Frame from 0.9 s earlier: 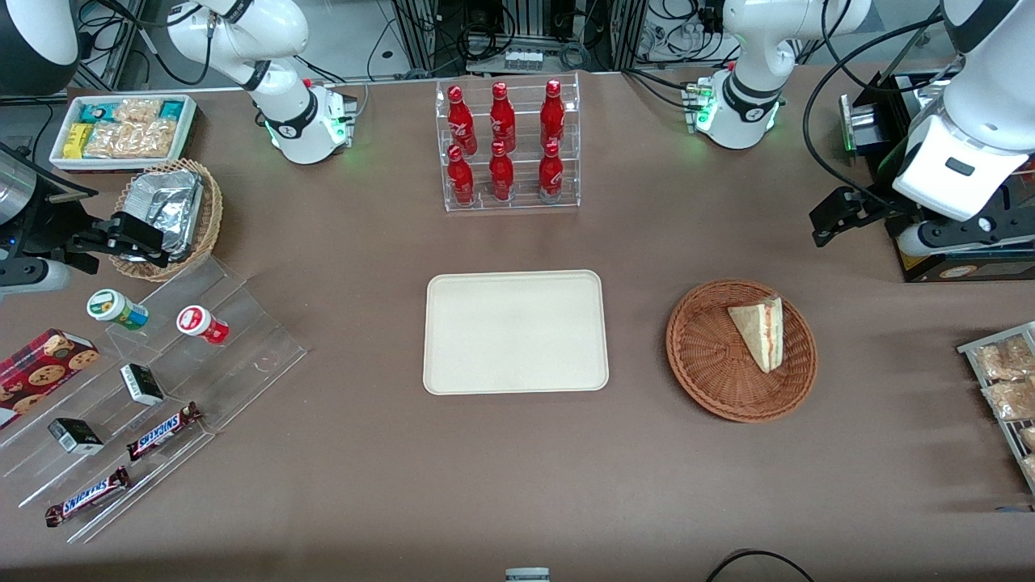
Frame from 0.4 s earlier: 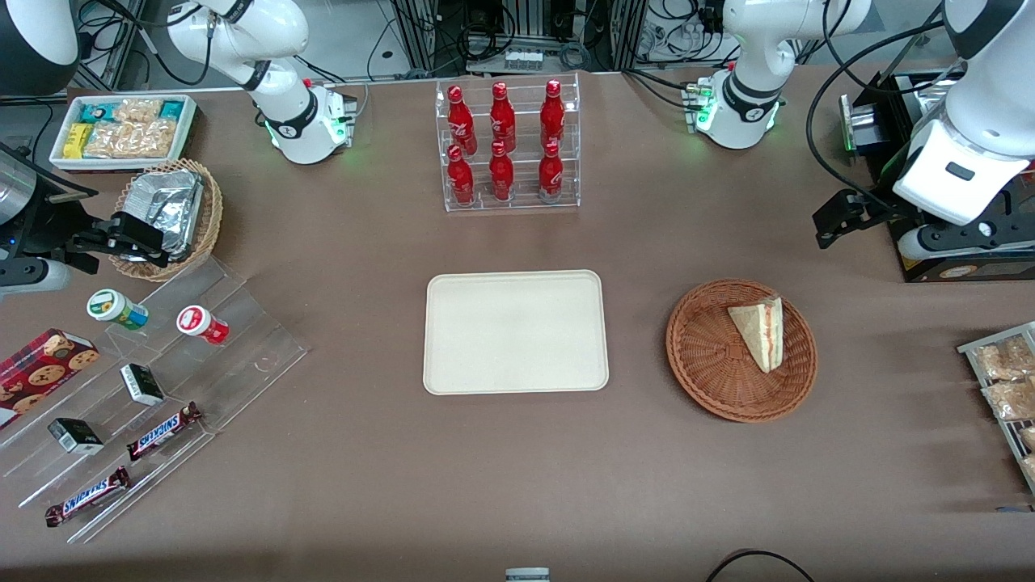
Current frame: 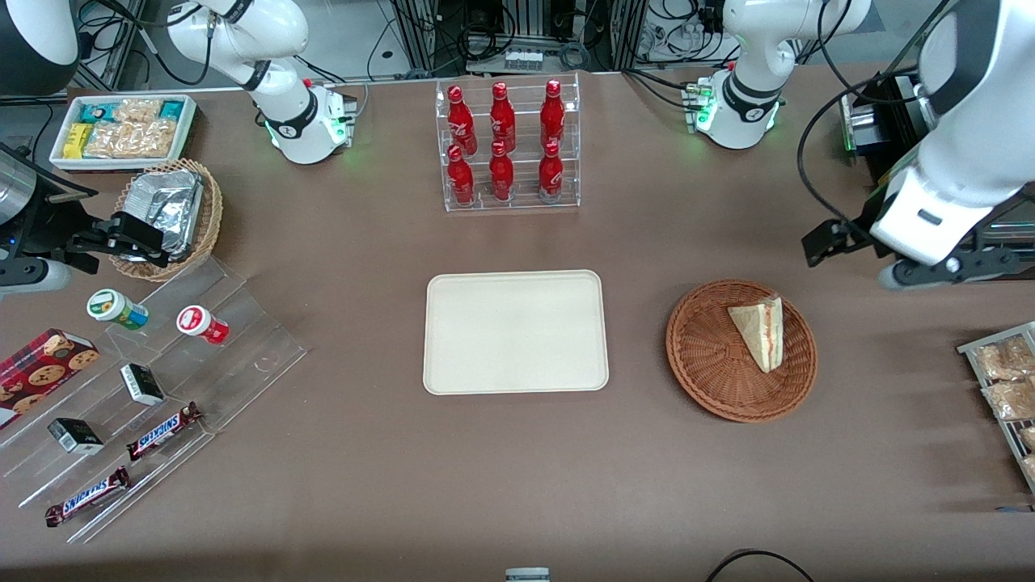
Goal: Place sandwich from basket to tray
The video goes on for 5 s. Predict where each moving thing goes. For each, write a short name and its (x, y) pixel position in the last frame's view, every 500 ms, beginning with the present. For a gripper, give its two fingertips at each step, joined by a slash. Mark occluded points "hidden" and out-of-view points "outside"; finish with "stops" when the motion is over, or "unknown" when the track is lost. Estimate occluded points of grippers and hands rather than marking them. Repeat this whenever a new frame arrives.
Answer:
triangular sandwich: (760, 331) (760, 331) (760, 331) (760, 331) (760, 331) (760, 331) (760, 331) (764, 333) (750, 333) (721, 333) (663, 332)
gripper: (811, 261)/(874, 252) (781, 289)/(836, 279) (768, 308)/(816, 297) (756, 322)/(797, 308) (750, 327)/(789, 313) (749, 320)/(786, 305) (753, 319)/(773, 310) (764, 318)/(774, 314) (772, 316)/(779, 314) (725, 308)/(733, 307) (658, 299)/(665, 298)

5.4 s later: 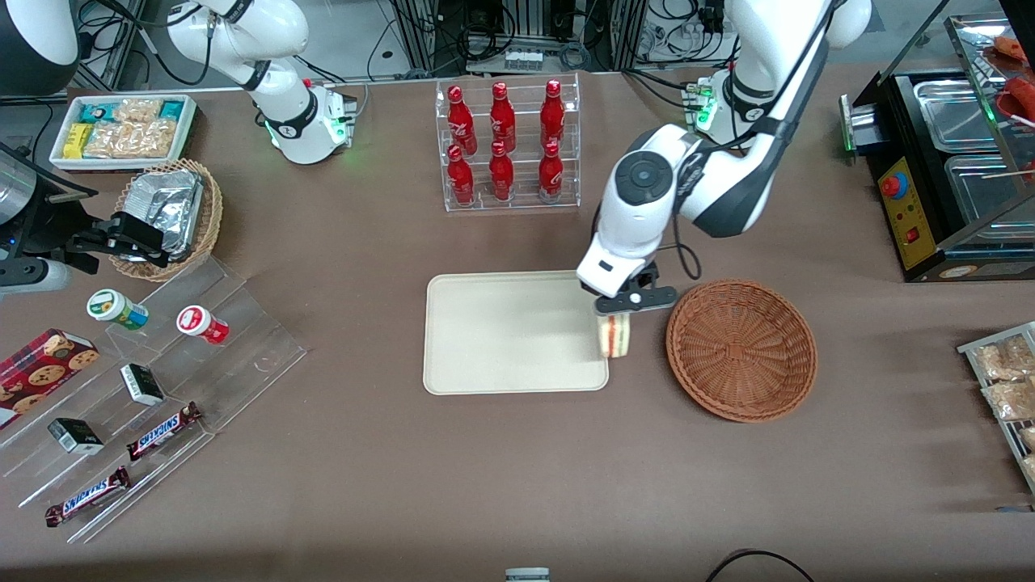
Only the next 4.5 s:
triangular sandwich: (613, 331) (574, 326) (557, 326) stops
gripper: (611, 298)/(618, 297) (568, 292)/(576, 292) (555, 298)/(562, 298) (553, 307)/(560, 306) (550, 312)/(564, 311) (530, 316)/(573, 311) (563, 317)/(612, 309) (616, 303)/(671, 288) (702, 277)/(764, 267) (799, 249)/(867, 243)

